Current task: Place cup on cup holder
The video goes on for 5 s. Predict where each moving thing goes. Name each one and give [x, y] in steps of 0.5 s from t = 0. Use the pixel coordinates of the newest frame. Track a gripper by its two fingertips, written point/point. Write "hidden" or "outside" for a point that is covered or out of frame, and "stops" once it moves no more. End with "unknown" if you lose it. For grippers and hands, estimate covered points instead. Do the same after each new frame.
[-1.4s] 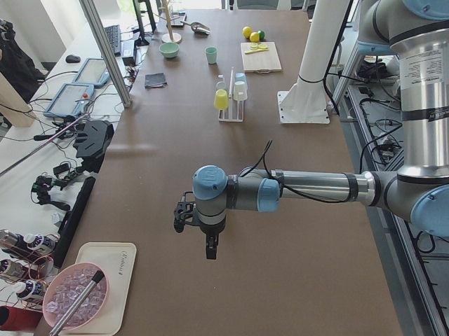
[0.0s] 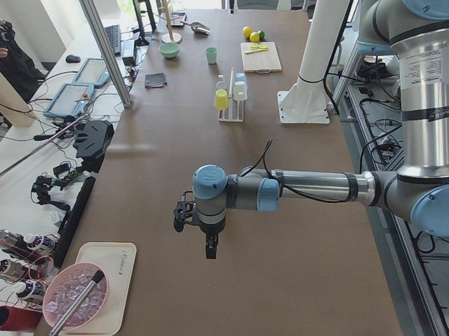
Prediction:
robot's left gripper: [212, 255]/[215, 229] [212, 255]/[215, 229] [212, 255]/[214, 229] [211, 254]/[214, 229] [211, 254]/[214, 229] [211, 254]/[214, 229] [207, 251]/[210, 226] [192, 231]/[198, 208] [176, 207]/[183, 187] [165, 196]/[172, 178] [163, 193]/[172, 174]
robot's right gripper: [232, 14]/[232, 8] [233, 16]/[233, 10] [226, 22]/[224, 16] [218, 32]/[215, 26] [212, 42]/[206, 34] [202, 53]/[195, 45] [204, 62]/[196, 55] [208, 56]/[197, 51] [207, 55]/[195, 53] stops

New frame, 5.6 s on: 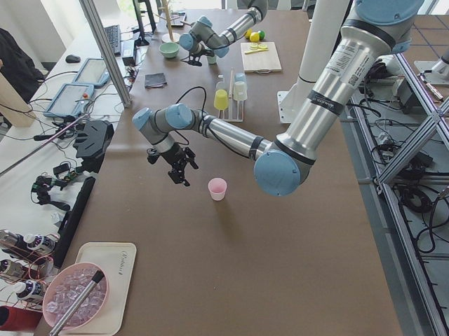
robot's left gripper: [188, 185]/[197, 170] [194, 190]/[201, 174] [200, 196]/[204, 180] [203, 194]/[208, 178] [207, 195]/[214, 179] [209, 197]/[216, 182] [210, 198]/[218, 183] [211, 200]/[219, 185] stops
robot's right gripper: [212, 56]/[200, 54] [217, 57]/[205, 55] [219, 59]/[207, 57] [220, 58]/[208, 56] [220, 58]/[208, 56] stops

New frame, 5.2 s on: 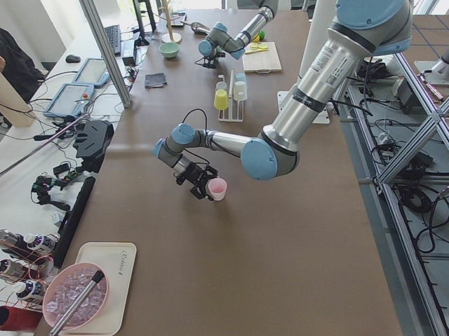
pink cup: [217, 189] [219, 188] [219, 182] [212, 174] [200, 168] [192, 156] [184, 145] [183, 132] [190, 119] [198, 105] hidden
green cup: hidden hidden hidden hidden hidden hidden hidden [205, 33] [207, 35] [209, 36] [213, 46]
robot's left gripper: [214, 200]/[222, 184] [216, 198]/[223, 186] [218, 192]/[225, 181] [212, 181]/[221, 171] [195, 178]/[206, 169] [180, 171]/[192, 164] [175, 155]/[186, 149] [173, 134]/[183, 128] [174, 113]/[185, 108] [189, 106]/[200, 100] [203, 93]/[216, 87]
robot's right gripper: [222, 56]/[211, 55] [221, 56]/[212, 54] [220, 55]/[211, 53] [218, 53]/[209, 52] [215, 49]/[206, 49] [212, 42]/[203, 42] [212, 37]/[202, 37] [210, 41]/[201, 40] [212, 46]/[202, 44] [211, 41]/[201, 39] [213, 47]/[204, 45]

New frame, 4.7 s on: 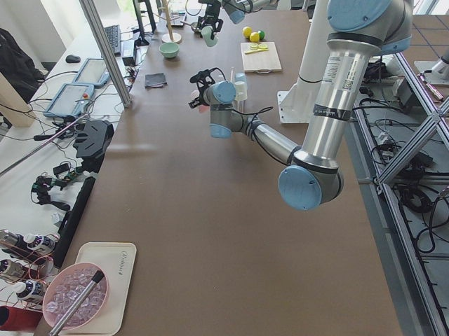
pink cup: [200, 102] hidden hidden [239, 74] [239, 75] [239, 77] [239, 80] [240, 82] [240, 83] [240, 85] [240, 88]
green cup: [209, 36] [214, 50] [214, 58] [213, 66] [216, 70] [218, 71] [221, 71] [222, 71] [222, 74] [221, 78] [221, 80]
robot's left gripper: [193, 103]/[205, 97] [209, 89]/[221, 83] [228, 80]/[240, 74] [232, 74]/[244, 68] [233, 76]/[244, 70] [234, 78]/[245, 73] [235, 81]/[246, 75] [235, 82]/[246, 77] stops
robot's right gripper: [211, 40]/[201, 38] [215, 51]/[205, 49] [217, 62]/[208, 60] [213, 70]/[204, 67] [216, 73]/[207, 71] [219, 74]/[210, 71] [221, 73]/[212, 70] [222, 74]/[213, 71] [225, 73]/[213, 71] stops

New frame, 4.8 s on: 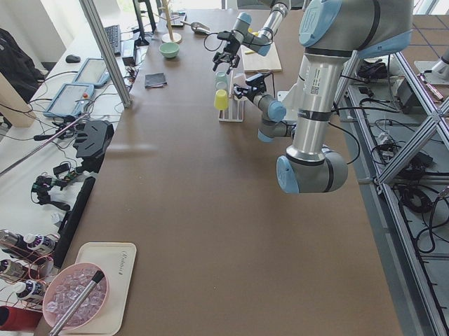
pink cup: [240, 85] [240, 91] [240, 96] [241, 99] hidden hidden hidden [241, 99] stops
robot's left gripper: [234, 85]/[245, 80] [234, 86]/[245, 81] [232, 89]/[244, 84] [231, 90]/[245, 84] [229, 82]/[244, 76] [205, 82]/[220, 77] [179, 93]/[194, 89] [167, 107]/[183, 101] [180, 134]/[196, 123] [191, 179]/[204, 164] [189, 205]/[198, 188]
robot's right gripper: [226, 74]/[213, 71] [227, 73]/[214, 70] [231, 67]/[218, 63] [223, 59]/[212, 53] [215, 48]/[207, 41] [211, 27]/[205, 19] [215, 12]/[215, 3] [224, 6]/outside [227, 7]/outside [229, 10]/[229, 3] [228, 10]/[228, 3]

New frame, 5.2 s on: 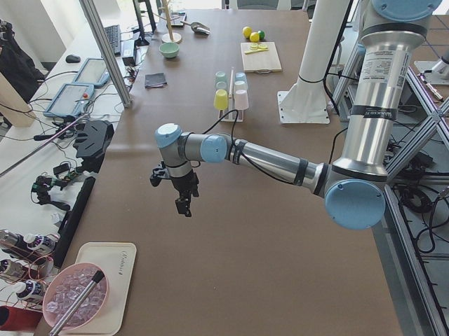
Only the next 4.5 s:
robot's left gripper: [189, 216]/[196, 198] [204, 246]/[208, 223] [208, 253]/[209, 227] [205, 248]/[206, 222] [203, 257]/[205, 230] [197, 255]/[201, 229] [196, 252]/[200, 226] [197, 250]/[202, 224] stops

